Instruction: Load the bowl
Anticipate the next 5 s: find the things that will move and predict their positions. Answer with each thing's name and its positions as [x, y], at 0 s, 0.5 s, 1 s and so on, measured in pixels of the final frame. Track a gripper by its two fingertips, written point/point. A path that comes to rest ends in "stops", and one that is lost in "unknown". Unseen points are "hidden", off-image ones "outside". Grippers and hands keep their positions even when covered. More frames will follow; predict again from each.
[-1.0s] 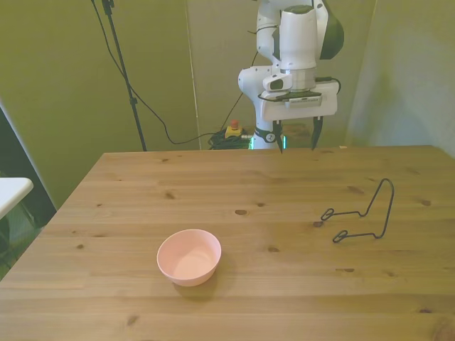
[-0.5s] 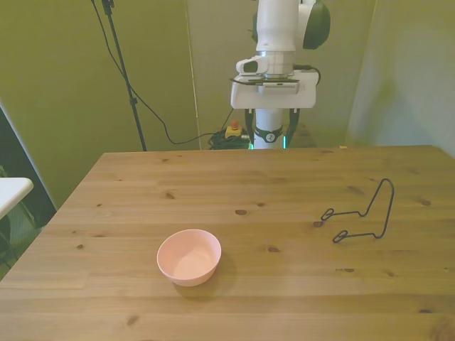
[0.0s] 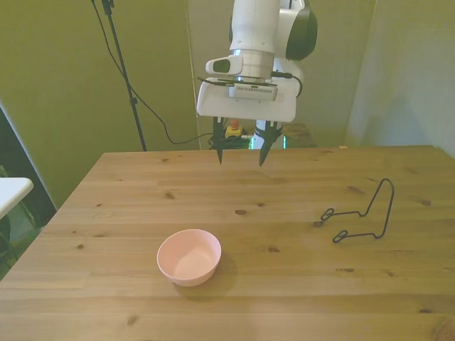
pink bowl: [189, 258] [189, 258] [189, 258] [189, 258] [187, 258] [176, 257] [224, 231] [271, 205] [313, 190] [346, 193] [352, 194]
gripper: [223, 157]/[259, 159] [184, 200]/[222, 206] [188, 237]/[227, 242] [192, 245]/[230, 249] [197, 247]/[220, 249] [202, 248]/[210, 249] [232, 229]/[232, 229] [309, 180]/[309, 180] [337, 175]/[337, 175] [363, 173]/[363, 173] [365, 171]/[365, 171]

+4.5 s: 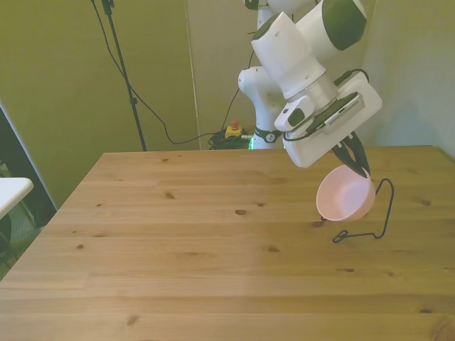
pink bowl: [346, 193] [352, 194] [359, 195] [362, 197] [365, 200] [362, 203] [361, 205] stops
gripper: [363, 173]/[363, 173] [365, 171]/[365, 171] [368, 169]/[368, 169] [371, 172]/[371, 172] [372, 175]/[372, 175] [366, 178]/[366, 178] [366, 180]/[366, 180] [366, 181]/[366, 181] [363, 185]/[368, 176] [351, 173]/[365, 151] [321, 139]/[350, 115]

